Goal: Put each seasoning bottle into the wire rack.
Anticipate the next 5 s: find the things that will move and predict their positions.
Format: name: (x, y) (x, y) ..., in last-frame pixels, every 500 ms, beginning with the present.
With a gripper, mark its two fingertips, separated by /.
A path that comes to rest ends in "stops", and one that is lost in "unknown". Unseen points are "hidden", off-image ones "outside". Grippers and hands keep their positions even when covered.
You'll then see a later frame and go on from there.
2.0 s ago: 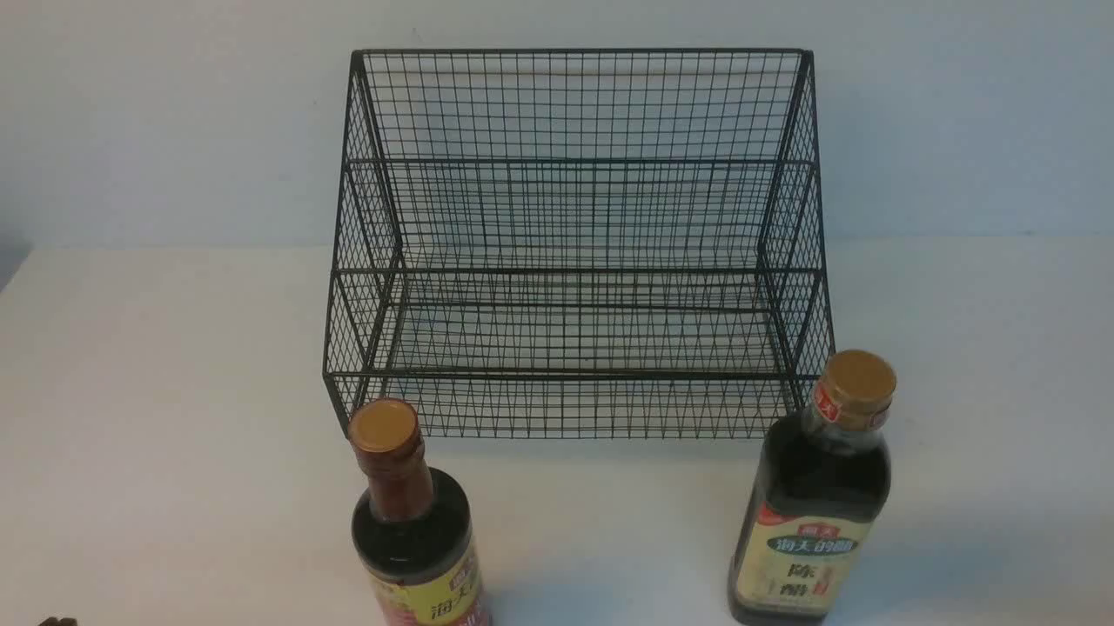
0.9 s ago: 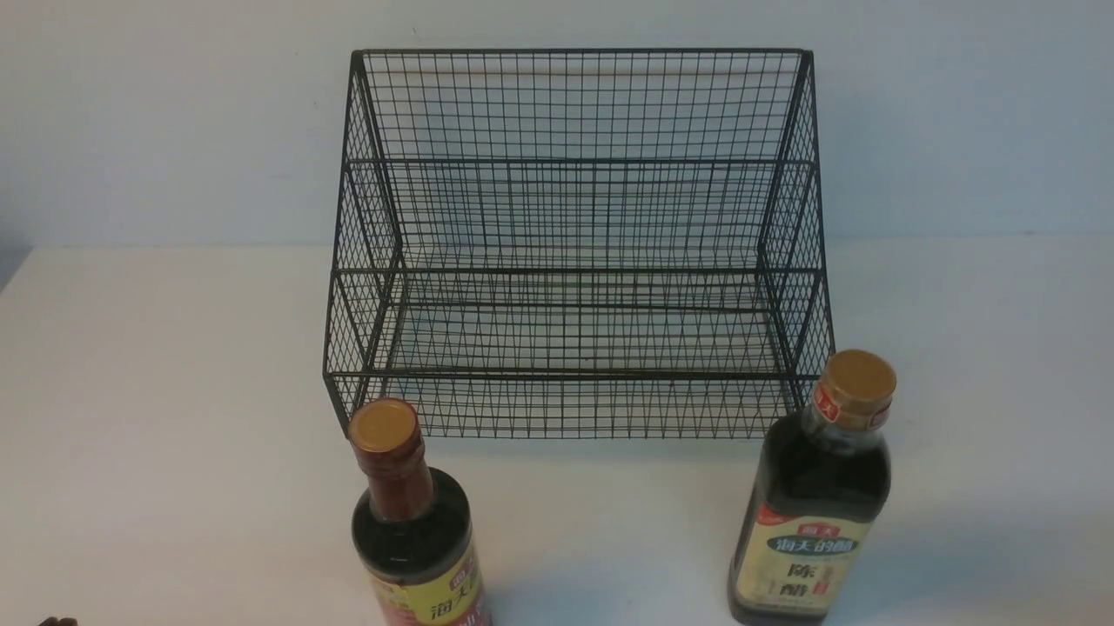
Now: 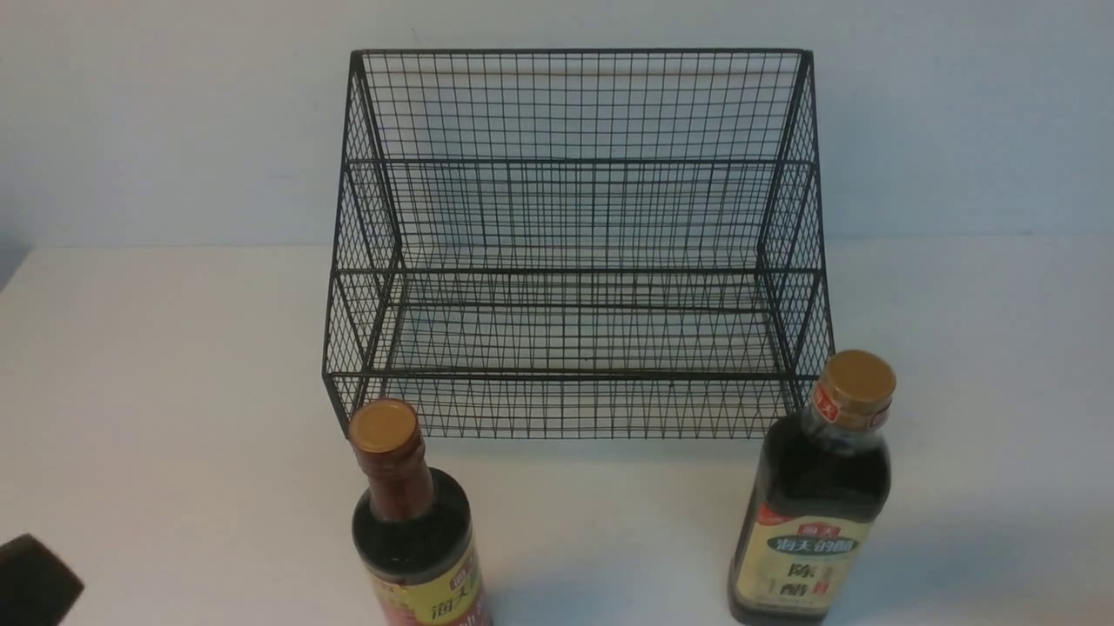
soy sauce bottle with red and yellow label: (418, 544) (418, 544) (418, 544) (408, 542) (397, 540) (375, 399) (353, 212) (369, 210) (389, 243) (401, 271) (396, 281)
robot's left gripper: (63, 554)/(63, 554) (274, 469)/(311, 499) (375, 371)/(448, 442) (403, 395)/(464, 444) (430, 433)/(456, 454) (380, 136)/(416, 154) (371, 8)/(410, 24) outside/(420, 0) (407, 86)/(440, 100) (415, 120)/(448, 128) (405, 132)/(438, 138)

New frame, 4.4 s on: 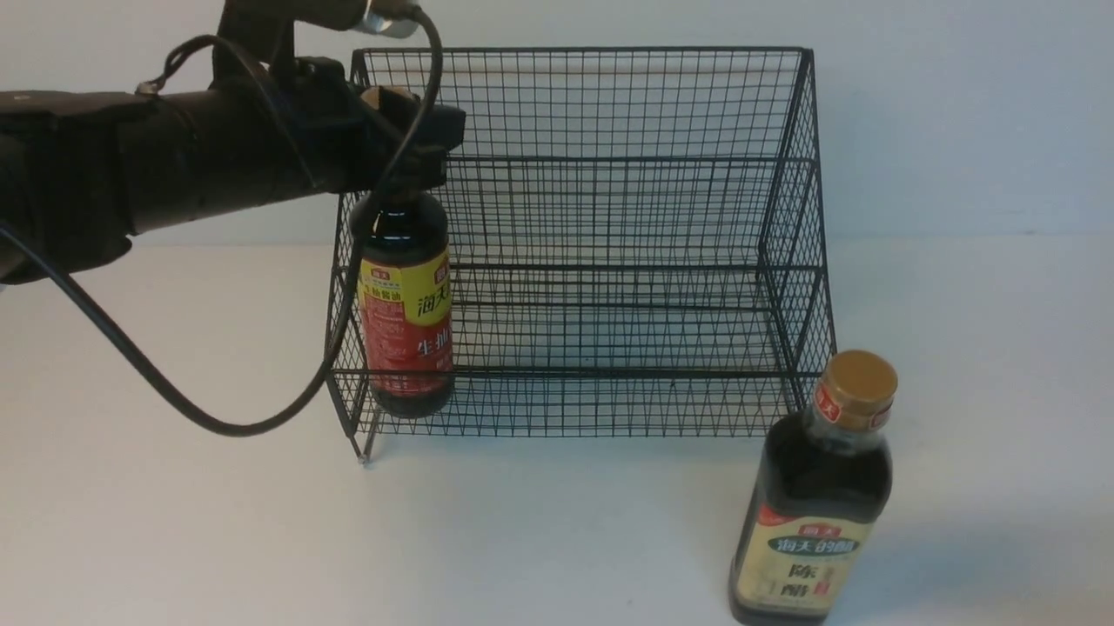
soy sauce bottle with red and yellow label: (402, 270) (397, 279) (392, 288) stops
robot's left gripper: (417, 114)/(450, 123) (405, 132)/(438, 138) (361, 118)/(431, 123) outside (363, 113)/(364, 114) (216, 292)/(216, 292) (209, 323)/(209, 323) (219, 330)/(219, 330) (236, 328)/(236, 328) stops
robot's right gripper: outside outside outside outside outside outside outside outside (1060, 406)/(1068, 405) (844, 338)/(902, 315) (805, 391)/(885, 363)

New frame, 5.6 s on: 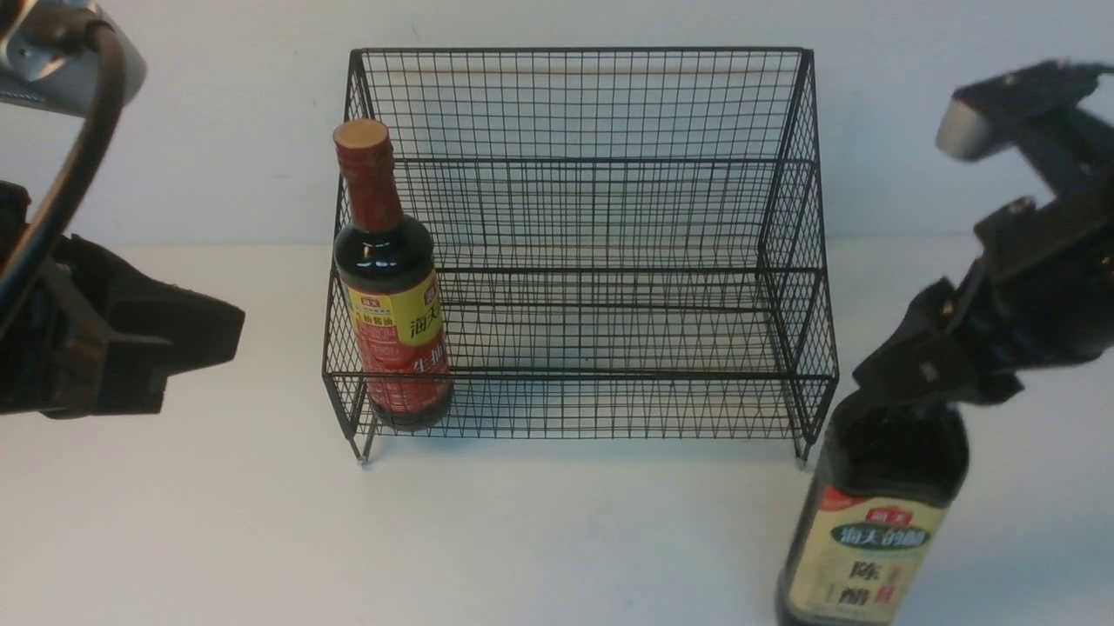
vinegar bottle with cream label: (879, 487) (837, 243) (780, 263) (771, 270) (762, 277) (755, 283) stops
robot's left gripper: (236, 328)/(236, 328) (236, 328)/(236, 328) (236, 328)/(236, 328) (236, 328)/(236, 328) (236, 316)/(236, 316) (235, 302)/(235, 302) (235, 301)/(235, 301) (236, 301)/(236, 301) (236, 301)/(236, 301) (236, 300)/(236, 300) (236, 332)/(236, 332)
robot's right gripper: (869, 379)/(908, 356) (834, 102)/(877, 79) (755, 133)/(793, 112) (749, 186)/(783, 166) (743, 175)/(790, 153) outside outside outside outside outside outside

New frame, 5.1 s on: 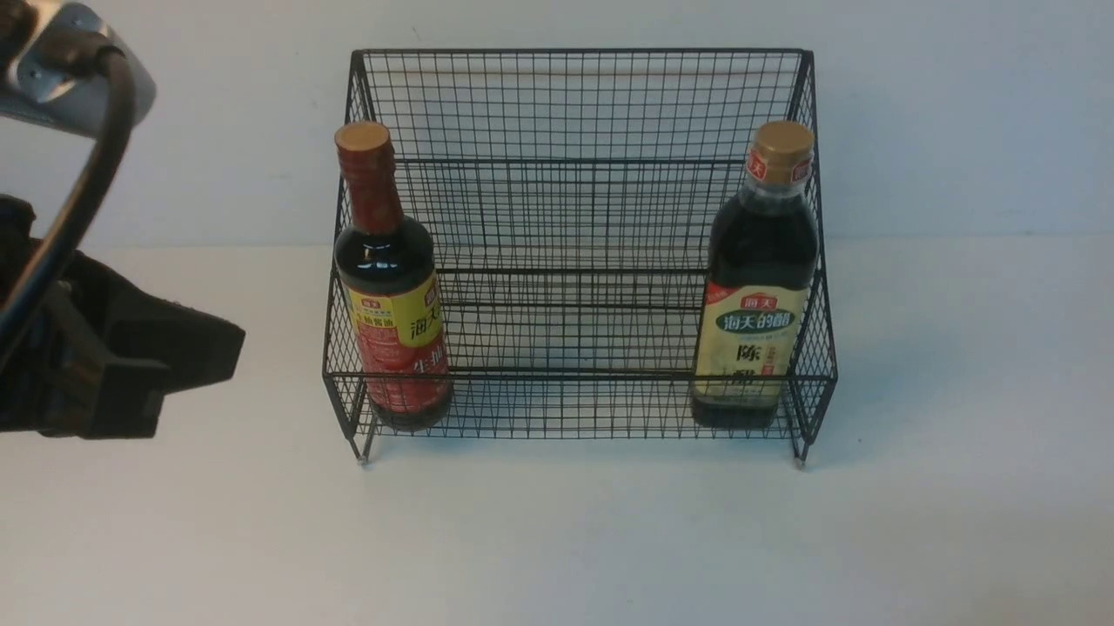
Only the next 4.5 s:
robot's left gripper: (236, 343)/(236, 343) (225, 352)/(226, 352) outside outside (57, 562)/(57, 562) (61, 614)/(61, 614) outside stops

